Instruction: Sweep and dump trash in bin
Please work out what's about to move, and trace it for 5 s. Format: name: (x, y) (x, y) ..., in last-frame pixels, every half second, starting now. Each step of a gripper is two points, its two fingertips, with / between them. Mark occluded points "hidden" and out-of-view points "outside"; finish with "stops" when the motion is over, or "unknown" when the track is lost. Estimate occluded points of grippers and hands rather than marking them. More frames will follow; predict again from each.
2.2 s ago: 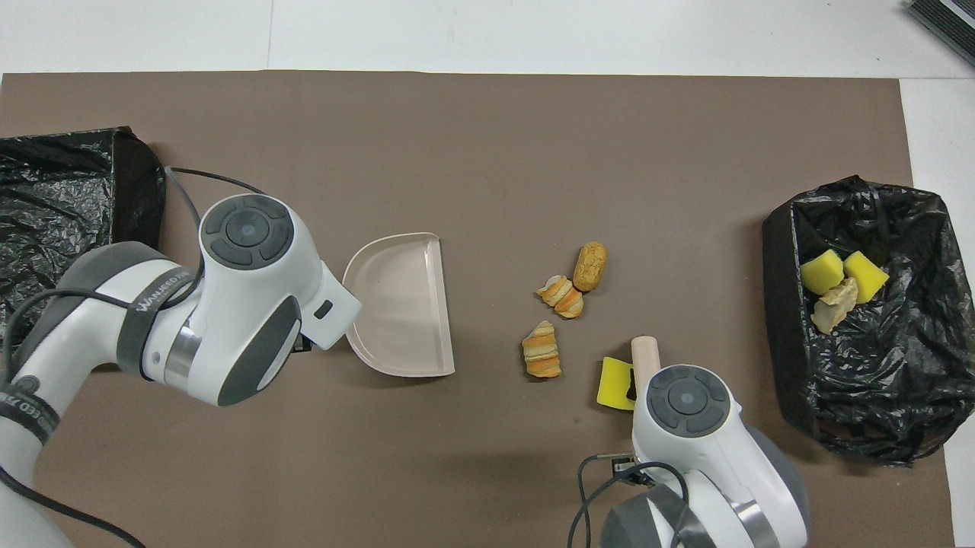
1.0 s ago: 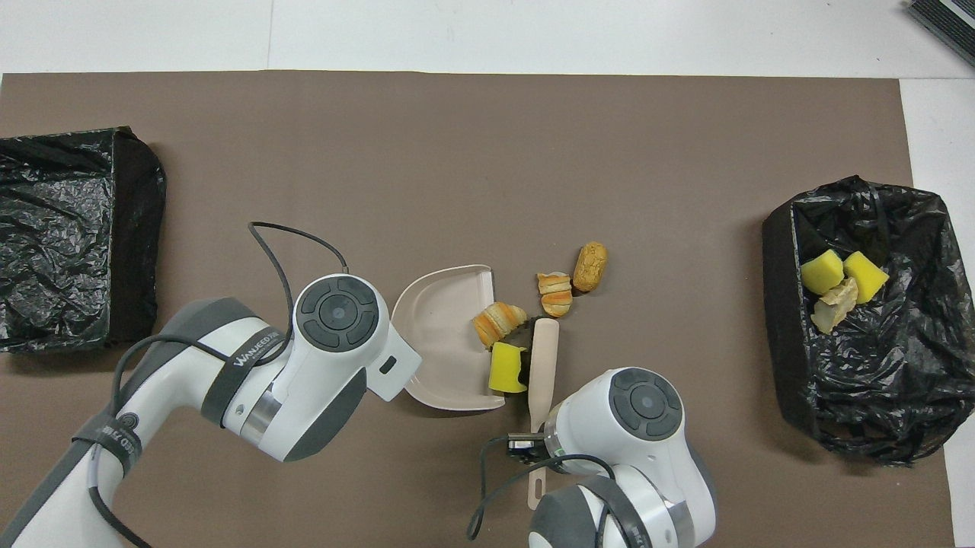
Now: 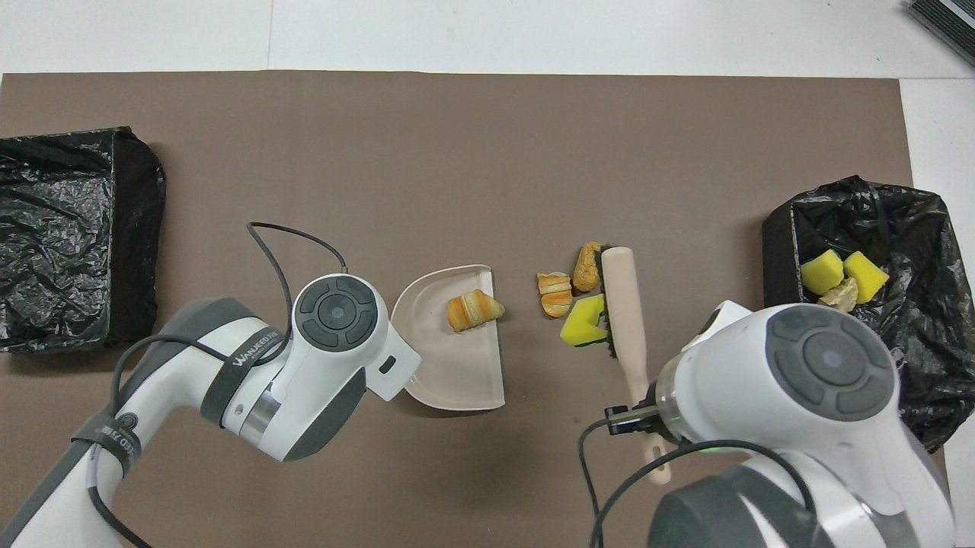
beige dustpan: (434, 339) (434, 339) (434, 337) (434, 336) (434, 336) (434, 336) (434, 336) (432, 335) (430, 333) (424, 331) (415, 330)
beige hand brush: (635, 356) (706, 301) (702, 290) (642, 305) (566, 335) (575, 346) (646, 340) (587, 353) (509, 366) (534, 374) (579, 391)
striped croissant piece: (474, 309) (474, 309) (473, 308) (472, 307) (453, 308) (440, 309) (440, 309) (438, 308) (424, 310) (416, 311) (408, 312)
striped croissant piece: (554, 294) (554, 294) (554, 294) (553, 292) (516, 316) (492, 337) (492, 344) (486, 346) (454, 360) (436, 364) (422, 365)
golden oval bread roll: (590, 265) (590, 265) (590, 265) (584, 265) (533, 284) (497, 299) (491, 301) (488, 300) (466, 297) (456, 294) (446, 292)
yellow sponge piece: (585, 320) (656, 278) (664, 264) (635, 264) (581, 290) (547, 313) (535, 322) (520, 322) (473, 330) (459, 337) (448, 341)
robot's left gripper: (356, 356)/(354, 337) (356, 356)/(354, 337) (356, 357)/(354, 338) (356, 357)/(353, 339) (356, 357)/(353, 339) (356, 357)/(353, 339) (356, 357)/(353, 339) (354, 357)/(352, 338) (353, 356)/(350, 337) (349, 355)/(347, 336) (336, 350)/(334, 331)
robot's right gripper: (650, 418)/(631, 422) (766, 330)/(750, 339) (740, 319)/(725, 328) (656, 345)/(642, 352) (574, 375)/(560, 379) (561, 414)/(544, 417) (669, 384)/(653, 388) (608, 396)/(593, 400) (519, 408)/(504, 410) (519, 421)/(503, 423) (603, 447)/(585, 451)

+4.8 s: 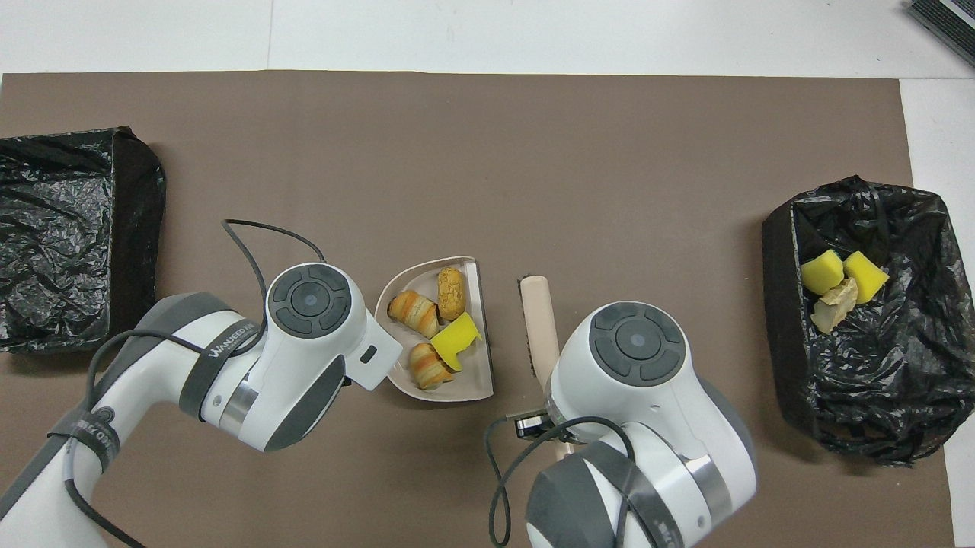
beige dustpan: (421, 330) (390, 324) (317, 300) (206, 274) (77, 264) (13, 258) (10, 246) hidden hidden (16, 236) (79, 225)
beige hand brush: (551, 378) (598, 396) (592, 401) (542, 420) (505, 448) (497, 455) (499, 446) (503, 440) stops
striped croissant piece: (413, 312) (386, 304) (316, 277) (203, 251) (71, 245) hidden hidden (58, 209) (67, 201) (67, 201) hidden
striped croissant piece: (428, 365) (399, 359) (327, 340) (217, 322) (86, 317) hidden hidden (49, 271) (59, 272) (59, 272) hidden
golden oval bread roll: (451, 292) (424, 284) (355, 258) (244, 229) (111, 219) (25, 209) (9, 201) (77, 193) (96, 189) (96, 189) hidden
yellow sponge piece: (454, 339) (424, 334) (353, 313) (243, 291) (111, 282) (26, 267) (12, 256) (70, 253) (85, 248) (85, 248) hidden
robot's left gripper: (341, 352)/(339, 333) (317, 342)/(316, 324) (232, 320)/(233, 300) (96, 286)/(98, 263) outside outside outside outside outside outside outside
robot's right gripper: (568, 429)/(551, 432) (631, 445)/(612, 448) (618, 457)/(599, 459) (525, 472)/(507, 472) (492, 502)/(475, 503) (513, 511)/(496, 513) (508, 494)/(491, 495) (517, 482)/(490, 483) (552, 422)/(491, 422) (657, 319)/(592, 320) (770, 267)/(695, 264)

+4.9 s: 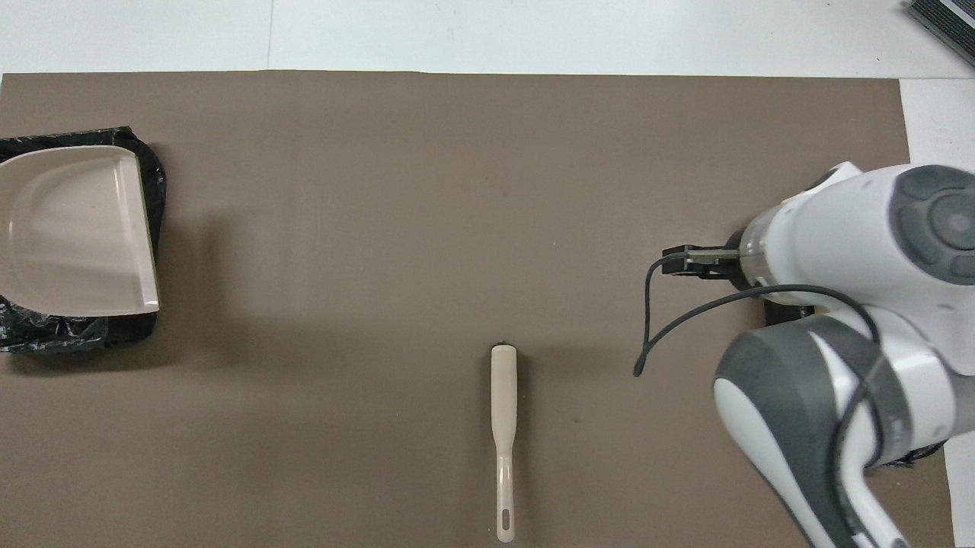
beige dustpan: (61, 231) (176, 193) (298, 177) (397, 183) (469, 207) stops
robot's left gripper: outside (84, 259)/(68, 240) (264, 259)/(242, 252) (396, 255)/(376, 253) (470, 276)/(451, 275) (474, 254)/(439, 254) (435, 223)/(376, 231) (314, 198)/(250, 203) (203, 203)/(134, 199) (153, 219)/(78, 211) (121, 254)/(41, 246)
robot's right gripper: (749, 271)/(676, 267) (873, 260)/(787, 255) (939, 272)/(848, 263) outside/(894, 282) outside/(891, 287) (970, 290)/(883, 291) (967, 290)/(880, 291) (971, 291)/(884, 291) (946, 287)/(859, 292) (956, 288)/(869, 292) (956, 288)/(869, 292)

